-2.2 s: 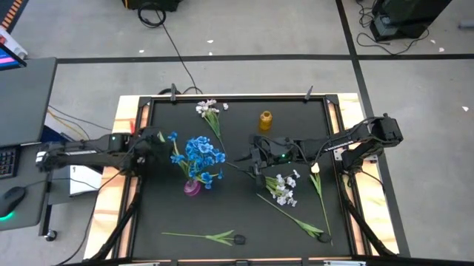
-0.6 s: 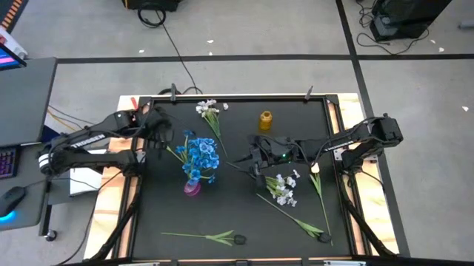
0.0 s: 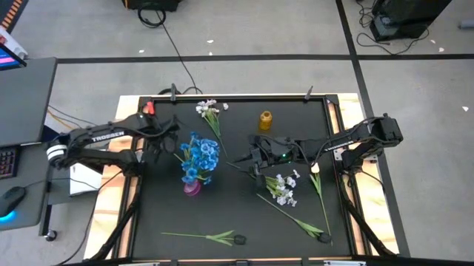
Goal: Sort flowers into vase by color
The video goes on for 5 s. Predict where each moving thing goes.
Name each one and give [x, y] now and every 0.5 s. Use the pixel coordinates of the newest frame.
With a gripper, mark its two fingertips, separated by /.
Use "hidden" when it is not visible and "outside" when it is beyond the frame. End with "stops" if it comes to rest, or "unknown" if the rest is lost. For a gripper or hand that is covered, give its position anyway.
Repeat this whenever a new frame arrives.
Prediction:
white tulip: [167, 148] [169, 149] [170, 149] [171, 149] [173, 145] [177, 130] [184, 104] [189, 88] [197, 80] [212, 82] [227, 100]
left gripper: [169, 146]/[164, 149] [171, 146]/[167, 149] [173, 146]/[168, 149] [173, 147]/[170, 150] [175, 144]/[172, 147] [181, 131]/[178, 133] [191, 109]/[188, 111] [200, 96]/[198, 98] [210, 92]/[208, 95] [223, 98]/[221, 100] [233, 110]/[232, 113]
right gripper: [234, 161]/[240, 171] [234, 161]/[240, 171] [234, 162]/[240, 171] [234, 163]/[240, 172] [234, 163]/[240, 172] [234, 163]/[240, 172] [234, 161]/[240, 171] [236, 143]/[237, 152] [240, 128]/[238, 135] [251, 107]/[248, 113] [252, 104]/[250, 110]

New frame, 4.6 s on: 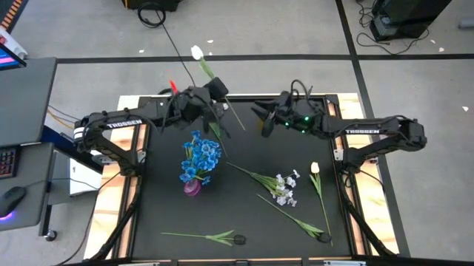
white tulip: [216, 83] [230, 105] [239, 119] [240, 120] [240, 121] [240, 123] [240, 124] [241, 125] [241, 120] [244, 111] [251, 98]
left gripper: [226, 99]/[224, 102] [235, 113]/[234, 116] [241, 122]/[240, 125] [241, 122]/[241, 125] [242, 122]/[241, 125] [242, 123]/[241, 126] [242, 125]/[241, 128] [241, 125]/[241, 129] [238, 117]/[239, 126] [230, 103]/[235, 117] [220, 107]/[222, 120]
right gripper: [254, 102]/[250, 108] [252, 104]/[250, 110] [249, 106]/[248, 112] [245, 107]/[245, 113] [242, 108]/[242, 115] [240, 110]/[240, 116] [239, 113]/[239, 117] [238, 116]/[238, 118] [239, 113]/[239, 115] [243, 104]/[243, 106] [250, 93]/[250, 95]

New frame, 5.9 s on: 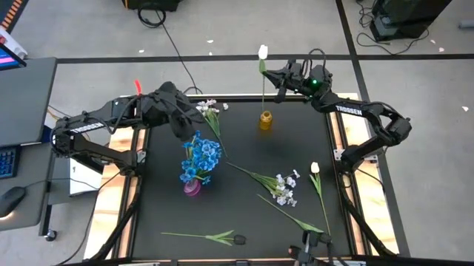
white tulip: [263, 75] [265, 76] [266, 77] [267, 79] [267, 80] [267, 79] [266, 79] [265, 82] [264, 87] [264, 89] [263, 93]
right gripper: [262, 72]/[262, 74] [264, 72]/[264, 75] [266, 73]/[266, 75] [265, 75]/[265, 77] [265, 75]/[265, 78] [265, 75]/[265, 77] [265, 75]/[265, 77] [263, 78]/[263, 80] [262, 82]/[262, 85] [262, 85]/[262, 87] [264, 86]/[263, 91]

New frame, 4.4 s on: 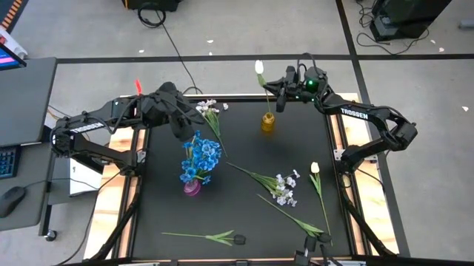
left gripper: [203, 115]/[200, 126] [203, 116]/[200, 126] [203, 116]/[200, 127] [203, 116]/[200, 127] [203, 116]/[200, 127] [197, 118]/[195, 130] [183, 123]/[182, 136] [172, 125]/[172, 139] stops
right gripper: [262, 84]/[262, 86] [263, 86]/[263, 90] [266, 87]/[265, 93] [272, 91]/[272, 97] [282, 109]/[282, 115] [291, 129]/[290, 136] [302, 137]/[302, 145] [310, 150]/[310, 159] [309, 168]/[313, 175] [308, 182]/[317, 186] [312, 191]/[323, 194]

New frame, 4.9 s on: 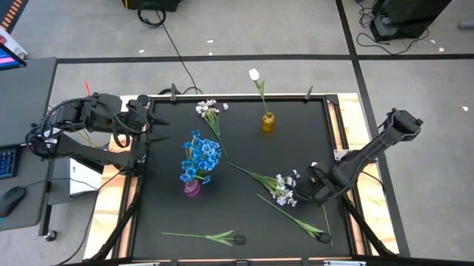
cream white tulip: [320, 197] [319, 196] [318, 195] [316, 193] [312, 189] [305, 179] [299, 165] [295, 151] [297, 144] [301, 140] [302, 135]
right gripper: [312, 191]/[323, 194] [314, 193]/[322, 195] [316, 195]/[320, 196] [314, 194]/[318, 195] [312, 190]/[314, 192] [305, 180]/[307, 183] [298, 167]/[299, 169] [295, 155]/[296, 157] [297, 148]/[297, 150] [300, 145]/[300, 147] [300, 140]/[300, 142]

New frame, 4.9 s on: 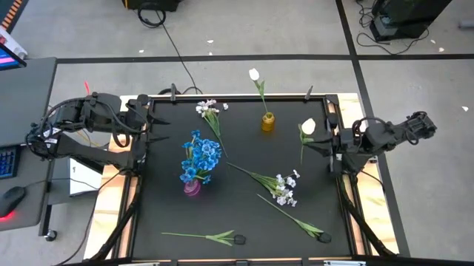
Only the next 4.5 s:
cream white tulip: [304, 137] [291, 126] [277, 114] [272, 95] [270, 83] [267, 84] [266, 87] [265, 89] [265, 92] [265, 95]
right gripper: [302, 143]/[303, 145] [289, 131]/[289, 133] [277, 118]/[276, 121] [272, 98]/[271, 100] [269, 85]/[268, 87] [267, 86]/[266, 88] [266, 87]/[265, 89] [265, 89]/[264, 91] [265, 92]/[264, 94] [266, 95]/[264, 98]

